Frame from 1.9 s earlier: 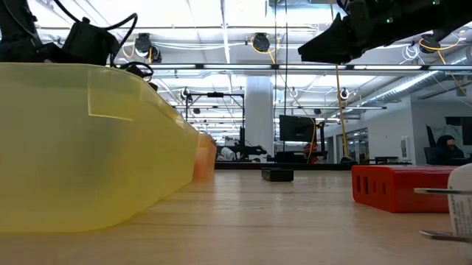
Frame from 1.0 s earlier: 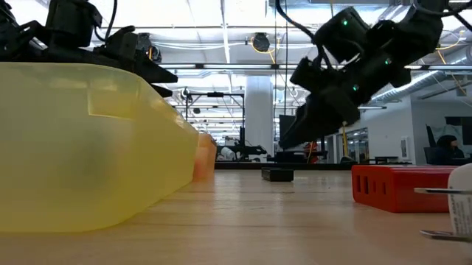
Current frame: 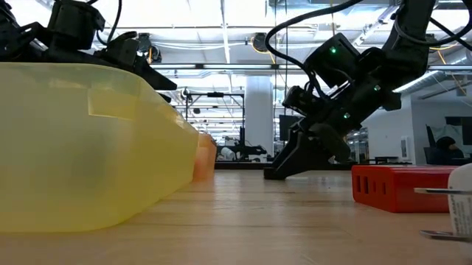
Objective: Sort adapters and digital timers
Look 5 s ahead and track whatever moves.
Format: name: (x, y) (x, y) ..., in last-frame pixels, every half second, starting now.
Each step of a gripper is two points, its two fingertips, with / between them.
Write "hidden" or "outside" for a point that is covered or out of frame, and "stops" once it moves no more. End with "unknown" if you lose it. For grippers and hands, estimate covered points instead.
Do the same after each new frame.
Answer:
black adapter: (275, 174) (271, 172) (271, 172) (263, 173) (257, 174) (257, 174) (257, 174) (258, 174) (263, 141) (267, 91) (269, 72)
robot's left gripper: (171, 101)/(176, 89) (171, 101)/(176, 90) (171, 102)/(176, 90) (170, 104)/(175, 93) (169, 105)/(175, 94) (169, 105)/(175, 94) (169, 106)/(175, 95) (169, 106)/(175, 95) (169, 107)/(176, 90) (177, 92)/(181, 64) (220, 74)/(226, 42)
robot's right gripper: (279, 165)/(278, 161) (278, 164)/(278, 161) (277, 161)/(277, 161) (273, 139)/(273, 139) (271, 110)/(270, 110) (270, 150)/(272, 151) (257, 169)/(261, 169) (265, 170)/(267, 169) (268, 140)/(269, 139) (272, 85)/(273, 78) (272, 76)/(274, 67)

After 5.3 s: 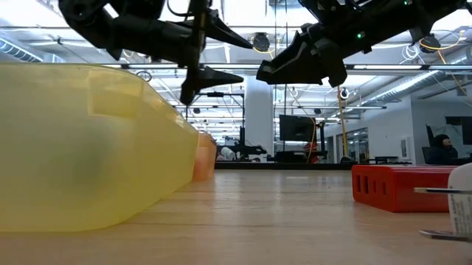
black adapter: (270, 72) (270, 72) (270, 72) (270, 72) (271, 71) (265, 58) (229, 36) (140, 43) (92, 59) (93, 62) hidden
robot's left gripper: (242, 81)/(251, 50) (265, 86)/(276, 57) (264, 85)/(275, 60) (265, 80)/(270, 69) (268, 75)/(270, 69) (270, 66)/(272, 62) (242, 20)/(242, 15) (137, 46)/(130, 39) (100, 89)/(88, 80) (106, 94)/(85, 78) (115, 94)/(98, 77)
robot's right gripper: (272, 75)/(273, 66) (272, 75)/(273, 66) (272, 75)/(273, 66) (272, 75)/(273, 66) (272, 74)/(274, 67) (282, 33)/(282, 43) (303, 22)/(300, 38) (304, 23)/(302, 38) (305, 25)/(303, 40) (305, 24)/(302, 40) outside

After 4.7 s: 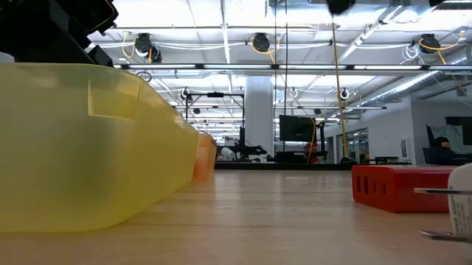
small white adapter: hidden hidden hidden hidden hidden hidden hidden (277, 25) (264, 35) (258, 38) (256, 34)
robot's left gripper: (107, 94)/(86, 78) (144, 75)/(134, 59) (151, 72)/(146, 54) (153, 68)/(147, 49) (153, 68)/(147, 49) (153, 68)/(147, 49) (163, 50)/(157, 30) (199, 52)/(201, 38) (212, 54)/(214, 42) (218, 81)/(224, 54) (239, 60)/(241, 32)
robot's right gripper: outside outside outside/(434, 8) outside outside outside (373, 35)/(360, 41) (290, 23)/(287, 25) (264, 37)/(263, 35) (264, 39)/(261, 36) (262, 34)/(260, 30)

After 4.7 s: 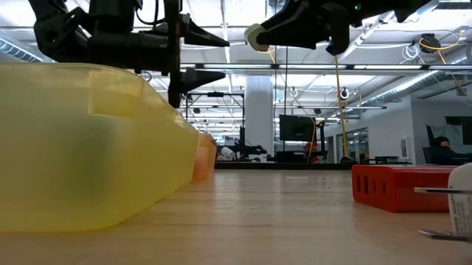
small white adapter: (257, 37) (255, 33) (253, 29) (250, 25) (247, 20) hidden hidden hidden hidden hidden hidden
robot's left gripper: (225, 76)/(228, 47) (251, 42)/(252, 15) (260, 38)/(260, 9) (260, 37)/(260, 11) (258, 34)/(259, 16) (213, 71)/(218, 62) (177, 112)/(183, 107) (174, 122)/(181, 117) (171, 125)/(181, 118) stops
robot's right gripper: (263, 37)/(261, 33) (262, 33)/(260, 29) (261, 29)/(259, 25) (258, 32)/(256, 28) (262, 28)/(262, 30) (300, 18)/(302, 22) (312, 14)/(316, 19) (313, 14)/(317, 19) (313, 13)/(317, 19) outside/(316, 3) outside/(316, 18)

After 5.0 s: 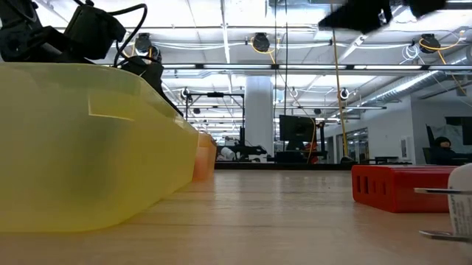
red USB adapter: (407, 188) (407, 188) (407, 188) (398, 164) (377, 103) (356, 42) (306, 32) (300, 31) (294, 49) (290, 53) (287, 58)
robot's left gripper: (171, 126)/(182, 118) (171, 126)/(181, 117) (172, 126)/(181, 115) (172, 124)/(180, 115) (173, 124)/(180, 116) (170, 125)/(178, 113) (172, 125)/(179, 111) (176, 120)/(180, 109) (188, 105)/(193, 88) (246, 80)/(260, 40) (270, 62)/(285, 22)
robot's right gripper: outside/(316, 18) (415, 137)/(362, 133) (430, 163)/(378, 157) (436, 174)/(395, 168) (430, 111)/(388, 119) (370, 43)/(350, 55) (316, 35)/(307, 47) (309, 33)/(302, 43) (303, 55)/(299, 56) (296, 71)/(296, 65) (295, 68)/(295, 63)

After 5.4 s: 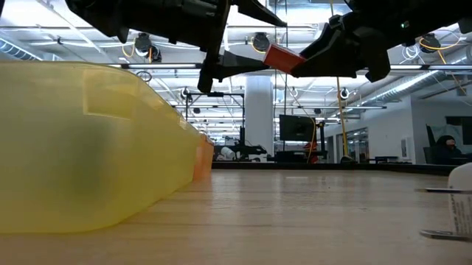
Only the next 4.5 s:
red USB adapter: (285, 60) (285, 59) (284, 61) (284, 60) (285, 60) (282, 62) (261, 59) (204, 83) (179, 102) hidden
robot's left gripper: (268, 66)/(284, 28) (269, 65)/(283, 31) (276, 78)/(287, 53) (282, 67)/(290, 44) (282, 67)/(290, 45) (282, 66)/(288, 51) (263, 53)/(269, 44) (204, 68)/(210, 63) (172, 103)/(179, 98) (174, 118)/(182, 114)
robot's right gripper: (295, 68)/(295, 62) (294, 67)/(295, 61) (294, 66)/(294, 60) (294, 66)/(294, 60) (294, 66)/(294, 60) (293, 60)/(296, 61) (321, 24)/(321, 36) (329, 15)/(327, 29) (327, 17)/(325, 31) (321, 23)/(322, 35)

